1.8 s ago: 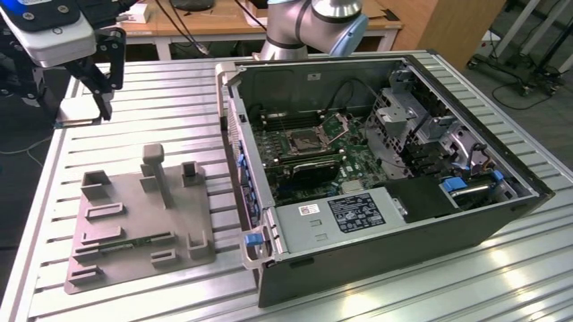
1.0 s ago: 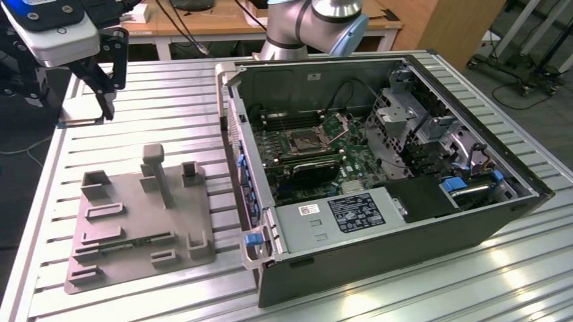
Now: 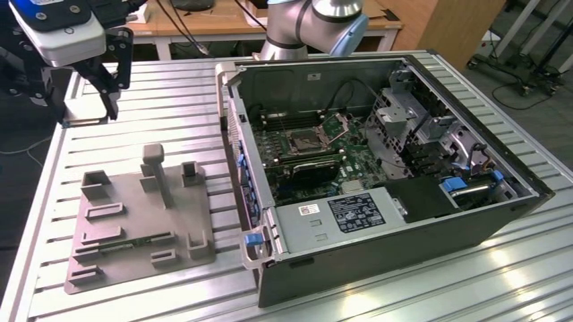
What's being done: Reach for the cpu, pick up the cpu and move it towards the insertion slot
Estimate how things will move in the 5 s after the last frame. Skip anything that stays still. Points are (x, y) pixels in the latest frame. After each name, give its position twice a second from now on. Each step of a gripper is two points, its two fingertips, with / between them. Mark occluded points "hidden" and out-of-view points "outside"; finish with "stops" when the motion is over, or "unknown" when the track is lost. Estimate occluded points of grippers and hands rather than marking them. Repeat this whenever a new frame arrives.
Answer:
silver square CPU: (85, 111) (88, 110) (93, 110) (100, 110) (113, 109) (122, 109) (126, 109) (130, 110) (133, 111) (136, 111) (140, 112)
gripper: (149, 159)/(111, 163) (151, 158)/(113, 163) (153, 158)/(115, 162) (161, 158)/(123, 162) (167, 157)/(130, 161) (182, 156)/(146, 160) (185, 156)/(149, 160) (186, 157)/(150, 160) (190, 157)/(155, 160) (194, 157)/(159, 160) (195, 157)/(160, 161)

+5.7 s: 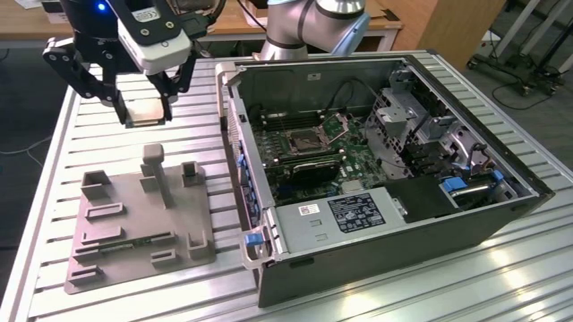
silver square CPU: (144, 113) (147, 114) (150, 114) (156, 115) (159, 115) (161, 115) (162, 115) (165, 115) (169, 115) stops
gripper: (197, 158)/(163, 161) (198, 158)/(163, 162) (200, 158)/(166, 162) (205, 158)/(172, 162) (209, 158)/(175, 161) (210, 158)/(176, 161) (210, 158)/(177, 162) (214, 158)/(181, 162) (216, 159)/(184, 162) stops

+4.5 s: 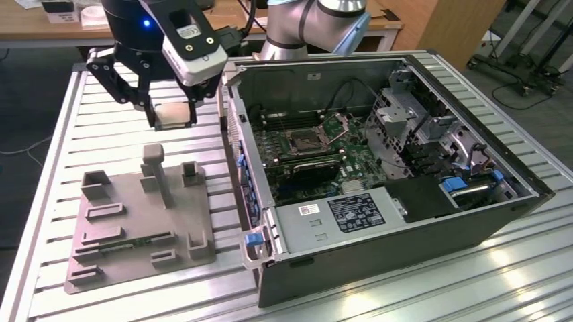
silver square CPU: (172, 115) (172, 115) (174, 115) (177, 115) (180, 116) (183, 116) (186, 116) (187, 116) (192, 116) (198, 116) (204, 116)
gripper: (219, 159)/(186, 162) (220, 159)/(187, 162) (221, 159)/(189, 162) (224, 158)/(192, 162) (226, 158)/(194, 162) (228, 158)/(197, 162) (231, 159)/(200, 162) (232, 159)/(201, 162) (234, 159)/(203, 162) (241, 159)/(210, 162) (244, 158)/(213, 162)

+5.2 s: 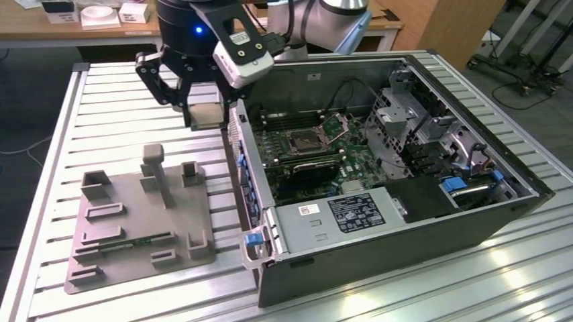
silver square CPU: (206, 116) (214, 116) (219, 115) (223, 115) (225, 115) (226, 115) (226, 115) (227, 115) (231, 115) (235, 115) (239, 115)
gripper: (247, 158)/(217, 161) (256, 157)/(226, 160) (261, 156)/(231, 160) (263, 156)/(233, 160) (264, 156)/(235, 160) (265, 157)/(235, 160) (265, 157)/(235, 160) (266, 157)/(237, 160) (270, 157)/(241, 160) (273, 156)/(244, 160) (277, 156)/(248, 159)

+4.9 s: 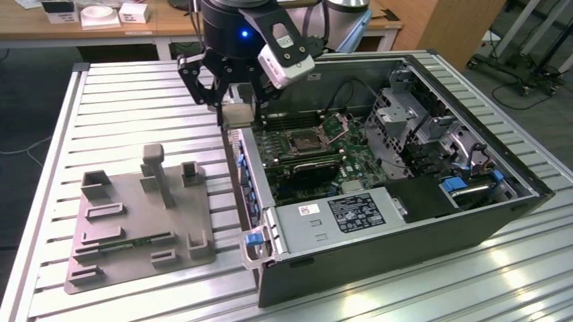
silver square CPU: (237, 115) (244, 115) (248, 115) (252, 114) (257, 114) (260, 114) (264, 114) (268, 114) (271, 113) (274, 113) (277, 113)
gripper: (276, 156)/(247, 159) (281, 156)/(253, 159) (285, 155)/(257, 158) (289, 155)/(261, 158) (293, 155)/(265, 158) (296, 154)/(268, 157) (299, 154)/(271, 157) (302, 154)/(274, 157) (305, 154)/(278, 157) (308, 153)/(281, 156) (310, 153)/(284, 156)

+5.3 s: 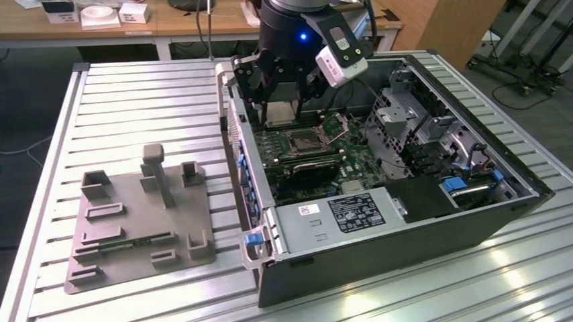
silver square CPU: (279, 113) (282, 113) (284, 113) (288, 113) (291, 113) (294, 113) (296, 113) (298, 113) (300, 113) stops
gripper: (312, 153)/(285, 156) (315, 153)/(288, 156) (317, 153)/(291, 156) (320, 153)/(293, 155) (322, 152)/(296, 155) (324, 152)/(298, 155) (326, 152)/(300, 155) (328, 152)/(302, 155) (329, 152)/(304, 155) stops

